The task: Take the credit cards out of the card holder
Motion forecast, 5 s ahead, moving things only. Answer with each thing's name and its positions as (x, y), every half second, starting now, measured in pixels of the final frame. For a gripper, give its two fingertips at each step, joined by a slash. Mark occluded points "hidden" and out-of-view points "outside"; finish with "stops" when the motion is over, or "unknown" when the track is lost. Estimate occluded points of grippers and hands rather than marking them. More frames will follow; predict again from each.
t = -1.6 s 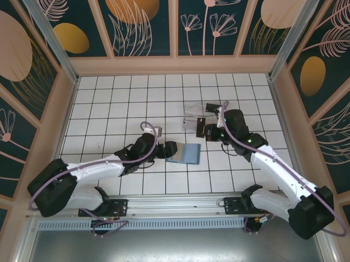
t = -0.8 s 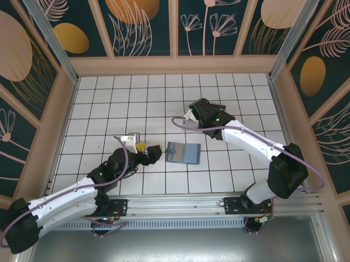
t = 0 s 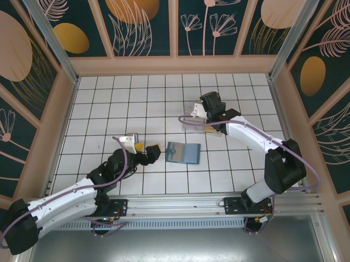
robot's left gripper: (142, 143)/(157, 143) (142, 143)/(157, 143) (142, 144)/(157, 144) (142, 144)/(157, 144) (142, 144)/(157, 144) (143, 145)/(159, 145) (144, 144)/(160, 144) (143, 143)/(159, 143) (143, 143)/(159, 143) (150, 149)/(164, 149) (161, 154)/(170, 154)
robot's right gripper: (215, 110)/(216, 110) (215, 112)/(215, 111) (218, 112)/(218, 112) (219, 114)/(220, 108) (219, 107)/(220, 100) (220, 104)/(228, 93) (215, 118)/(222, 105) (221, 106)/(228, 96) (223, 105)/(233, 95) (215, 116)/(226, 114) (199, 151)/(206, 151)

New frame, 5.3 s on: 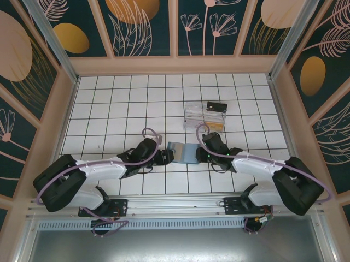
robot's left gripper: (164, 153)/(172, 153) (167, 152)/(175, 151) (167, 154)/(175, 154) (169, 155)/(177, 154) (170, 154)/(183, 154) (174, 152)/(186, 153) (172, 151)/(185, 151) (168, 149)/(174, 149) (169, 150)/(171, 150) stops
robot's right gripper: (198, 154)/(201, 154) (198, 155)/(199, 155) (198, 155)/(199, 155) (198, 155)/(199, 155) (198, 155)/(199, 155) (197, 154)/(198, 154) (196, 153)/(199, 153) (187, 149)/(190, 150) (180, 151)/(182, 151) stops

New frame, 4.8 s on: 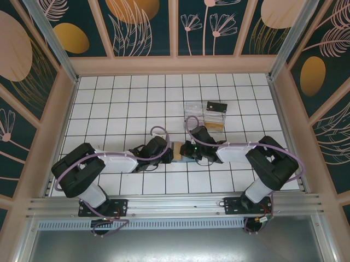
gold credit card: (177, 151) (184, 149) (192, 146) (197, 133) (200, 120) hidden hidden hidden hidden (214, 126) hidden
robot's left gripper: (170, 152)/(172, 152) (170, 152)/(171, 152) (170, 152)/(171, 152) (169, 146)/(176, 146) (153, 141)/(168, 143) (144, 141)/(160, 142) (144, 141)/(160, 142) (145, 142)/(160, 143) stops
robot's right gripper: (181, 152)/(181, 152) (185, 153)/(186, 153) (195, 150)/(195, 150) (201, 131)/(202, 131) (207, 127)/(207, 127) (217, 132)/(217, 132) (214, 129)/(214, 128) (214, 129)/(214, 128) (214, 125)/(215, 120) (215, 121)/(216, 115) (208, 126)/(211, 122)

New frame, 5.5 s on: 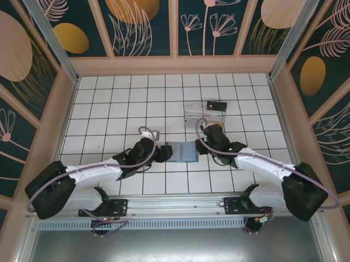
robot's left gripper: (161, 147)/(170, 146) (167, 150)/(175, 149) (167, 153)/(175, 152) (179, 148)/(186, 147) (189, 151)/(196, 151) (187, 152)/(193, 152) (171, 146)/(177, 145) (166, 150)/(172, 149) (186, 151)/(190, 151) (187, 155)/(191, 155) (175, 148)/(181, 147)
robot's right gripper: (198, 143)/(201, 143) (194, 152)/(197, 152) (194, 153)/(197, 152) (194, 153)/(197, 152) (205, 146)/(208, 146) (203, 147)/(206, 148) (191, 144)/(194, 144) (182, 140)/(188, 140) (193, 136)/(198, 135) (189, 143)/(189, 143) (192, 148)/(192, 148)

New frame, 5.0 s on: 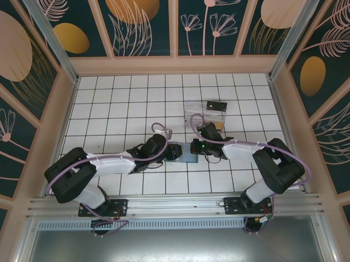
robot's left gripper: (176, 147)/(181, 147) (166, 152)/(171, 151) (167, 152)/(173, 152) (168, 151)/(173, 150) (169, 151)/(174, 150) stops
robot's right gripper: (192, 148)/(192, 148) (191, 150)/(192, 150) (191, 150)/(192, 150) (192, 150)/(193, 150) (193, 150)/(195, 150) (193, 151)/(195, 151) (193, 151)/(195, 151) (193, 151)/(195, 150) (184, 145)/(187, 145) (182, 150)/(185, 151) (183, 152)/(184, 152)

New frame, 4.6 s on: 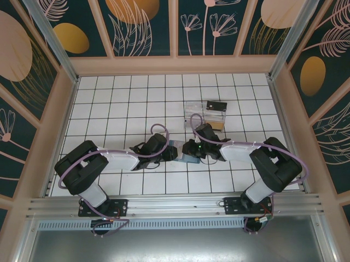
pale pink credit card: (179, 150) (179, 150) (182, 150) (191, 142) (201, 133) hidden hidden hidden hidden hidden hidden
robot's left gripper: (171, 151)/(176, 150) (171, 151)/(176, 151) (170, 151)/(174, 151) (170, 151)/(174, 151) (167, 146)/(178, 145) (148, 143)/(162, 141) (135, 146)/(148, 144) (133, 148)/(146, 145) stops
robot's right gripper: (183, 151)/(186, 152) (183, 152)/(184, 152) (187, 152)/(188, 152) (198, 150)/(198, 150) (205, 135)/(205, 135) (195, 125)/(196, 125) (195, 127)/(196, 127) (197, 126)/(197, 126) (195, 125)/(195, 124) (196, 127)/(196, 122) (197, 121)/(198, 115)

